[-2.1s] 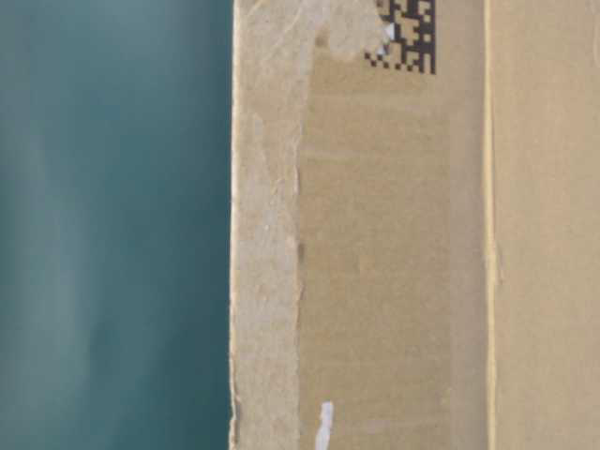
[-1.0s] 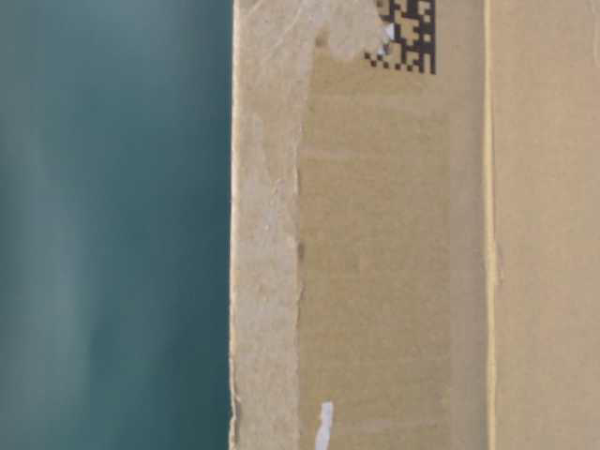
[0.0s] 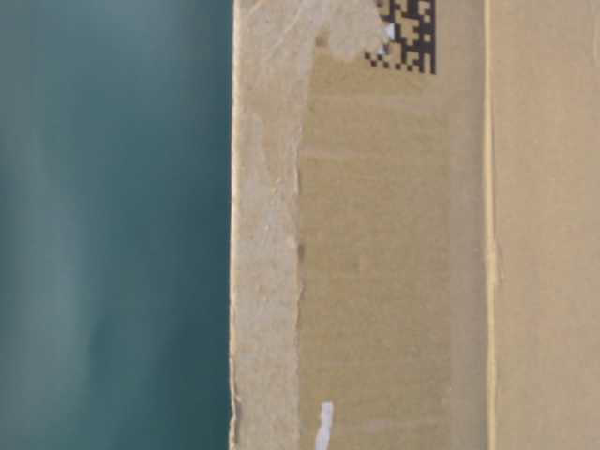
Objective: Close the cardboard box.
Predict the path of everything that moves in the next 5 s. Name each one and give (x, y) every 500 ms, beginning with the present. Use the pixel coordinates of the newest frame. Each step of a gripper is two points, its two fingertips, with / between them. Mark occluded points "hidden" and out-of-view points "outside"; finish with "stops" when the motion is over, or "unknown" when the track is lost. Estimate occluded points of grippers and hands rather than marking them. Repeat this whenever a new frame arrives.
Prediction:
left gripper: outside outside outside outside (342, 305)/(347, 309) (331, 250)/(335, 255) (341, 227)/(345, 232) (356, 213)/(360, 218) (361, 208)/(366, 213) stops
right gripper: outside outside outside (352, 155)/(359, 148) (352, 155)/(359, 148) (352, 155)/(359, 148) (350, 155)/(358, 149) (349, 156)/(357, 150) (304, 163)/(312, 157) (246, 155)/(255, 146) outside

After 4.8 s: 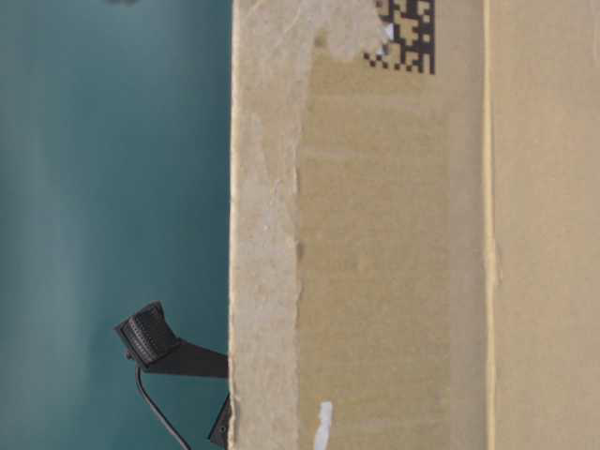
cardboard box: (416, 225) (416, 225) (425, 226) (468, 230) (465, 234) (462, 238) (461, 240) (460, 240) (459, 240) (468, 238) (476, 235)
left gripper: (363, 211)/(367, 216) (363, 211)/(367, 216) (364, 210)/(369, 215) (359, 210)/(364, 214) (305, 217)/(311, 223) (251, 225)/(258, 231) (249, 243)/(255, 249) (286, 267)/(290, 273) (322, 292)/(325, 298) (341, 298)/(344, 305) (359, 304)/(362, 312)
right gripper: outside outside (359, 16)/(371, 15) (391, 86)/(405, 79) (404, 92)/(419, 85) (418, 99)/(433, 92) (424, 103)/(439, 95) (423, 103)/(438, 96) (423, 104)/(438, 97) (420, 106)/(435, 99) (417, 109)/(432, 101)

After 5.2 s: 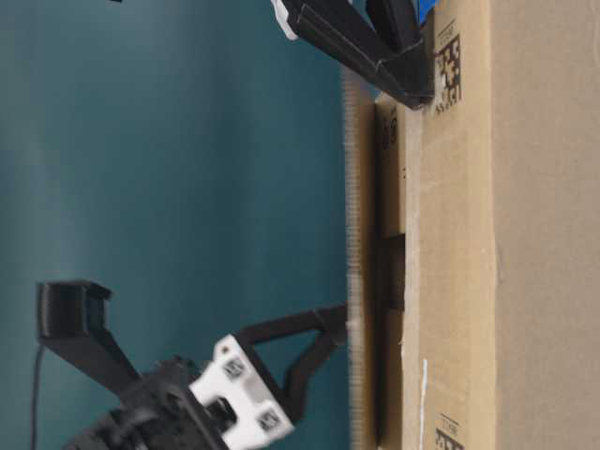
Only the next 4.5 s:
left gripper: (367, 307)/(370, 315) (374, 314)/(380, 323) (382, 321)/(390, 331) (390, 329)/(399, 339) (364, 371)/(374, 382) (384, 397)/(396, 407) (404, 422)/(417, 433) stops
right gripper: (416, 110)/(431, 102) (411, 115)/(426, 108) (406, 120)/(420, 113) (400, 126)/(414, 118) stops

